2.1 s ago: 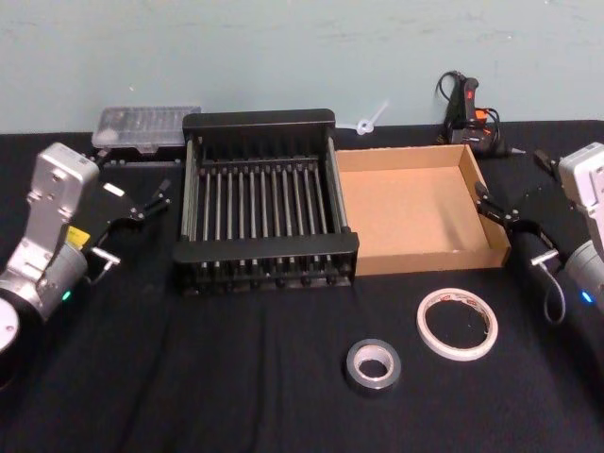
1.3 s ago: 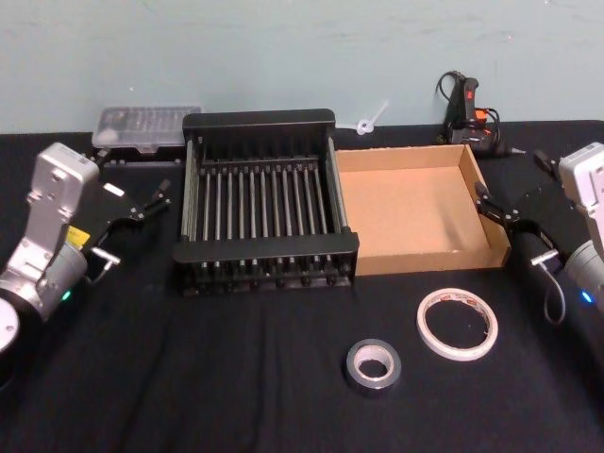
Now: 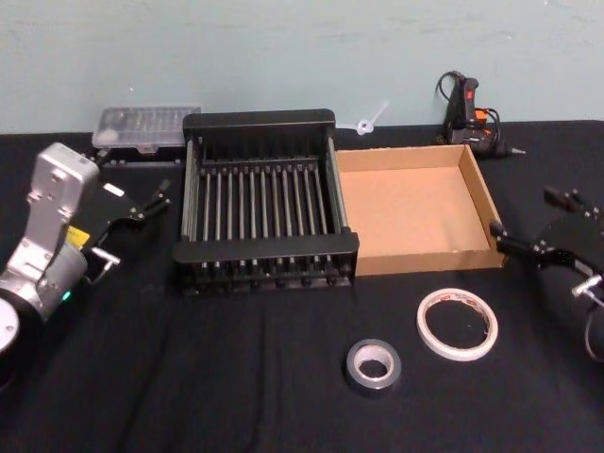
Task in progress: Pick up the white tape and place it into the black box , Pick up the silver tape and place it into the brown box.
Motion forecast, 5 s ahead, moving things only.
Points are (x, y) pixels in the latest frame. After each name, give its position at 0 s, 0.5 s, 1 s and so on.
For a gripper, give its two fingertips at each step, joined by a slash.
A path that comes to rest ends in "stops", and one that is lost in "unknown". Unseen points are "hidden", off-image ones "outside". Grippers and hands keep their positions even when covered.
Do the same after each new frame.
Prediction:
white tape roll: (457, 325) (457, 325) (457, 325) (457, 325) (457, 325) (457, 325) (458, 324) (463, 323) (465, 322) (465, 322) (467, 294)
robot's right gripper: (492, 224)/(543, 195) (476, 275)/(522, 244) (465, 301)/(509, 272) (463, 308)/(506, 281) (463, 310)/(505, 282) (463, 310)/(506, 282) (470, 304)/(497, 287) (482, 299)/(489, 294) (484, 298)/(489, 295) (484, 298)/(489, 294) (487, 271)/(492, 268)

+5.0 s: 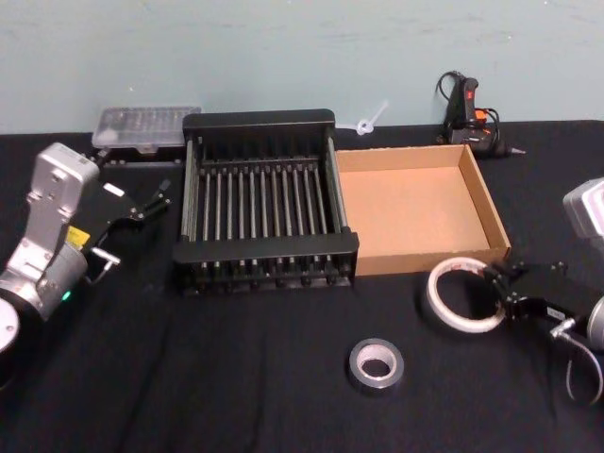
white tape roll: (467, 294) (461, 240) (423, 209) (381, 182) (325, 174) (298, 178) (291, 190) (291, 217) (292, 224) stops
robot's right gripper: (487, 271)/(492, 268) (483, 216)/(489, 213) (454, 179)/(460, 176) (401, 157)/(406, 153) (337, 145)/(342, 141) (304, 147)/(308, 143) (305, 147)/(309, 143) (295, 153)/(315, 136) (287, 161)/(324, 129) (288, 159)/(327, 126) (333, 158)/(375, 127)

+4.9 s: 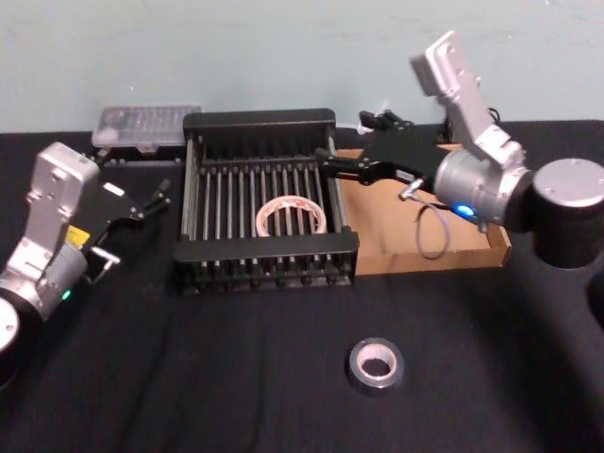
robot's right gripper: (320, 152)/(362, 120) (367, 200)/(408, 168) (385, 265)/(423, 230) (381, 318)/(414, 279) (377, 347)/(406, 305) (379, 361)/(406, 318) (375, 365)/(402, 322) (370, 360)/(398, 319) (368, 360)/(396, 319) (369, 359)/(396, 320) (375, 349)/(389, 328)

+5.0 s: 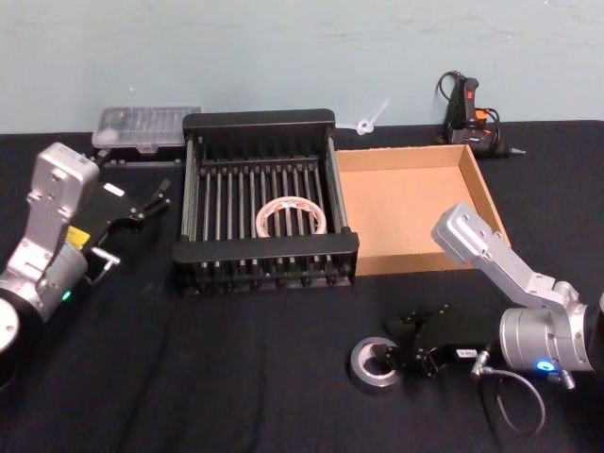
silver tape roll: (377, 365) (381, 361) (381, 361) (402, 284) (426, 214) (431, 192) (430, 193) (431, 203) (431, 210) stops
robot's right gripper: (375, 349)/(389, 328) (382, 342)/(387, 335) (382, 342)/(387, 334) (406, 266)/(413, 259) (433, 194)/(441, 189) (437, 176)/(445, 172) (437, 176)/(445, 172) (433, 178)/(447, 170) (422, 183)/(456, 165) (419, 186)/(461, 163) (426, 164)/(471, 140)

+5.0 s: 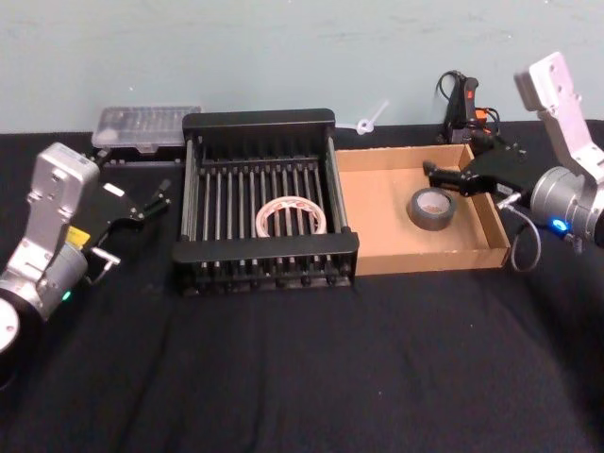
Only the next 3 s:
robot's right gripper: (426, 164)/(471, 140) (454, 150)/(506, 127) (457, 160)/(509, 138) stops

